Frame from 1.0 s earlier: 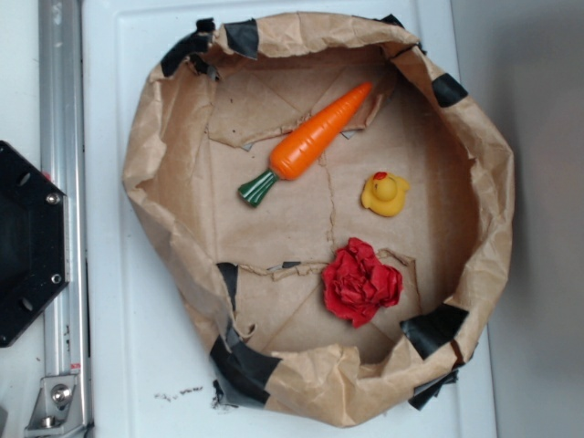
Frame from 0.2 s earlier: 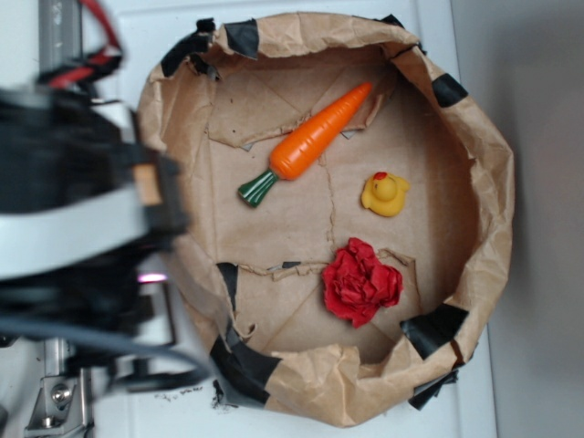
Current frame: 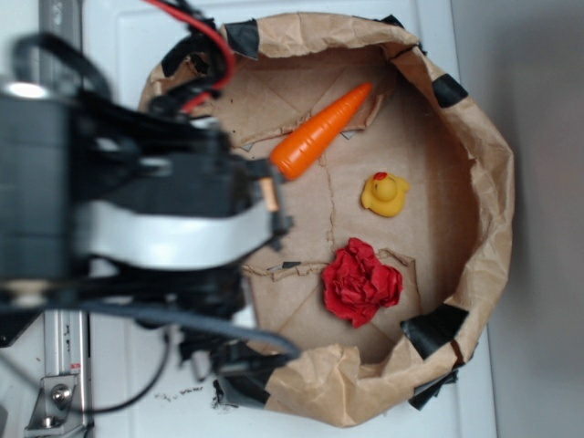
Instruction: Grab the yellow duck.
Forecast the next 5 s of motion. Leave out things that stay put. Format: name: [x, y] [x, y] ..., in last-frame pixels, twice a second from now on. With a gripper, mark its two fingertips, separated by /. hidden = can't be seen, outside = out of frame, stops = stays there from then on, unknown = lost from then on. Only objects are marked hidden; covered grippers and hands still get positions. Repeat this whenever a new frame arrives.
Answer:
yellow rubber duck: [385, 194] [385, 194] [385, 194] [385, 194] [385, 194] [385, 194] [381, 198] [377, 203] stops
black robot gripper: [224, 164]/[224, 278] [307, 122]/[307, 217] [351, 100]/[351, 192] [336, 104]/[363, 192] [351, 105]/[383, 182] [378, 112]/[398, 185] [369, 116]/[390, 187] [350, 118]/[378, 187] [351, 123]/[374, 194] [365, 137]/[379, 205] [369, 137]/[382, 205]

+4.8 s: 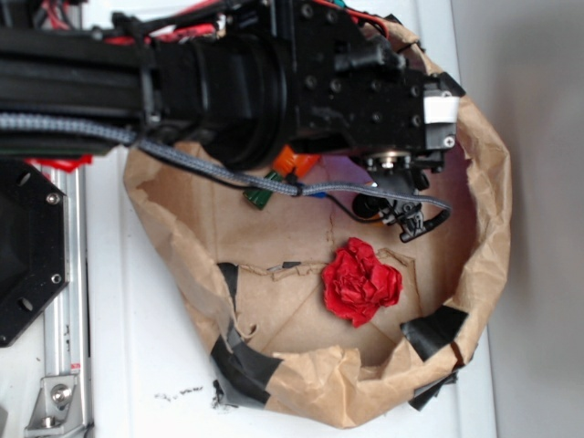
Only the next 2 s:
red crumpled paper: [361, 282] [361, 282] [361, 282] [344, 287] [327, 292]
black robot gripper: [367, 137]/[381, 205] [371, 137]/[383, 205] [371, 141]/[382, 209] [373, 161]/[380, 229] [379, 178]/[380, 245]

